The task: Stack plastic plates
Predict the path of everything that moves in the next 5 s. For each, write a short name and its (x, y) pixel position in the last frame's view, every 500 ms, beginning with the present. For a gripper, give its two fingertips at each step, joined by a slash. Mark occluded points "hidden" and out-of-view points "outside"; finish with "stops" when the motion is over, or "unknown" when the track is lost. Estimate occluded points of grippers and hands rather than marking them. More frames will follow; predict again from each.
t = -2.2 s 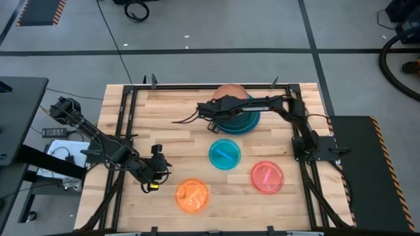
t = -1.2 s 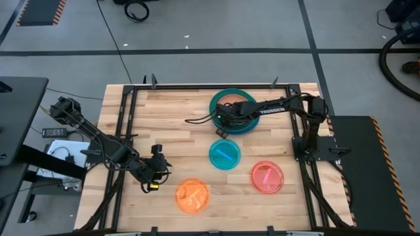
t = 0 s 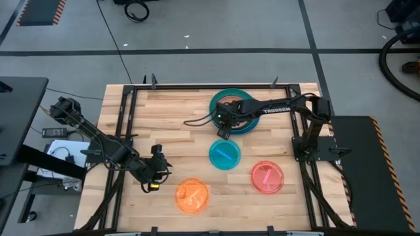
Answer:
robot's left gripper: (172, 167)/(172, 173) (173, 164)/(173, 171) (173, 164)/(173, 170) (176, 164)/(176, 171) (177, 160)/(178, 166) stops
robot's right gripper: (222, 126)/(225, 119) (220, 140)/(222, 132) (226, 158)/(225, 150) (233, 169)/(231, 162) (238, 170)/(238, 162) (242, 172)/(243, 164) (244, 172)/(247, 165) (249, 182)/(252, 176) (264, 183)/(266, 177) (274, 175)/(277, 171) (277, 164)/(280, 161)

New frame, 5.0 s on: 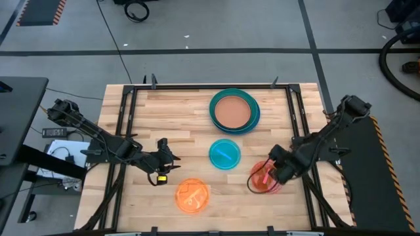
translucent pink plate: (267, 177) (267, 177) (263, 176) (260, 174) (256, 173) (248, 170) (240, 166) (233, 163) stops
translucent green plate: (267, 178) (267, 178) (263, 176) (260, 175) (256, 174) (248, 170) (240, 167) (233, 163) stops
robot's left gripper: (180, 160)/(181, 166) (180, 160)/(181, 166) (180, 162)/(180, 168) (180, 163)/(180, 169) (181, 163)/(181, 170) (190, 164)/(191, 170) (199, 155)/(201, 162) (214, 151)/(218, 159) (216, 153)/(221, 160) (216, 152)/(220, 158) (212, 153)/(215, 159)
robot's right gripper: (277, 164)/(280, 161) (271, 165)/(275, 158) (271, 166)/(273, 162) (268, 164)/(268, 164) (265, 161)/(265, 161) (255, 159)/(255, 159) (246, 154)/(246, 154) (245, 152)/(245, 152) stops

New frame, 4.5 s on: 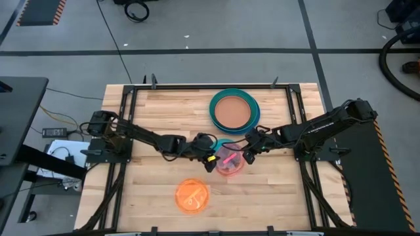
translucent pink plate: (229, 159) (230, 160) (228, 161) (228, 161) (228, 162) (228, 162) (228, 163) (230, 160) (248, 161) (255, 161) (260, 161)
translucent green plate: (229, 160) (230, 161) (228, 162) (228, 162) (228, 163) (228, 163) (228, 163) (228, 159) (225, 155) (225, 149) (225, 143)
small turquoise plate: (224, 154) (224, 154) (224, 154) (224, 154) (224, 154) (224, 154) (224, 153) (223, 149) (218, 145) stops
robot's left gripper: (216, 152)/(220, 158) (212, 153)/(215, 159) (209, 155)/(212, 160) (209, 157)/(212, 162) (208, 159)/(212, 164) (210, 157)/(213, 163) (213, 155)/(216, 160) (213, 150)/(213, 150) (212, 146)/(212, 147) (212, 148)/(212, 148) (213, 144)/(214, 144)
robot's right gripper: (242, 149)/(242, 149) (243, 151)/(243, 151) (241, 150)/(241, 150) (241, 150)/(241, 150) (241, 150)/(241, 150) (240, 149)/(240, 149) (240, 151)/(240, 151) (242, 150)/(242, 149) (245, 147)/(247, 144) (249, 149)/(250, 147) (256, 154)/(257, 152)

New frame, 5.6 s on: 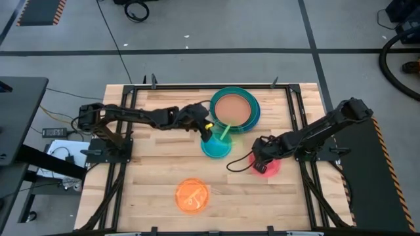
translucent green plate: (226, 134) (228, 128) (229, 122) (229, 121) (228, 121) (232, 111) (233, 108) (233, 110) stops
robot's left gripper: (213, 124)/(214, 125) (212, 116)/(213, 116) (216, 115)/(216, 116) (216, 115)/(216, 115) (214, 113)/(216, 117) (200, 110)/(204, 118) (202, 133)/(204, 143) (200, 145)/(201, 155) (200, 148)/(200, 159) (197, 149)/(198, 160) (196, 158)/(197, 168)
robot's right gripper: (257, 158)/(259, 156) (249, 137)/(251, 134) (244, 123)/(246, 121) (239, 119)/(240, 118) (239, 119)/(239, 119) (242, 112)/(242, 111) (244, 107)/(244, 107) (244, 106)/(246, 106) (243, 108)/(248, 108) (244, 114)/(250, 112) (245, 137)/(248, 131)

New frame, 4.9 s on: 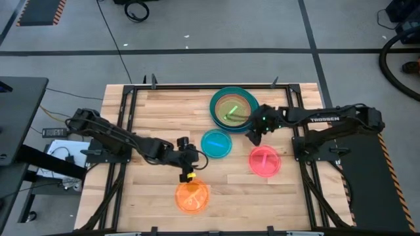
translucent pink plate: (264, 161) (264, 161) (264, 161) (264, 161) (264, 161) (264, 161) (264, 161) (264, 161) (264, 161) (261, 162) (249, 165)
robot's left gripper: (196, 156)/(197, 166) (194, 161)/(196, 171) (195, 161)/(197, 171) (195, 161)/(197, 171) (195, 161)/(197, 171) (193, 168)/(194, 179) (193, 170)/(195, 180) (194, 170)/(196, 180) (195, 171)/(196, 180) (195, 170)/(196, 181) (200, 168)/(201, 179)
robot's right gripper: (245, 135)/(248, 129) (243, 146)/(245, 138) (244, 163)/(245, 154) (251, 169)/(248, 160) (254, 164)/(249, 156) (253, 158)/(248, 151) (254, 156)/(249, 150) (253, 153)/(248, 148) (256, 153)/(253, 149) (255, 152)/(255, 152) (246, 151)/(246, 151)

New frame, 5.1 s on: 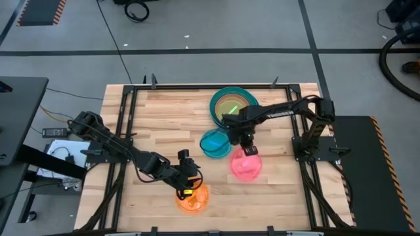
translucent pink plate: (246, 165) (234, 142) (232, 125) (233, 110) (233, 104) (231, 109) (231, 111) stops
robot's left gripper: (200, 168)/(201, 178) (200, 168)/(201, 178) (201, 169)/(203, 179) (202, 169)/(204, 179) (201, 169)/(202, 179) (199, 168)/(200, 178) (198, 171)/(200, 181) (198, 171)/(200, 181) (193, 174)/(195, 184) (181, 177)/(183, 186) (179, 177)/(182, 186)
robot's right gripper: (243, 150)/(243, 150) (237, 130)/(237, 129) (240, 101)/(240, 101) (245, 90)/(245, 90) (244, 98)/(244, 98) (240, 102)/(241, 102) (239, 105)/(242, 104) (241, 109)/(244, 107) (232, 122)/(233, 119) (227, 147)/(225, 142) (218, 159)/(215, 153)

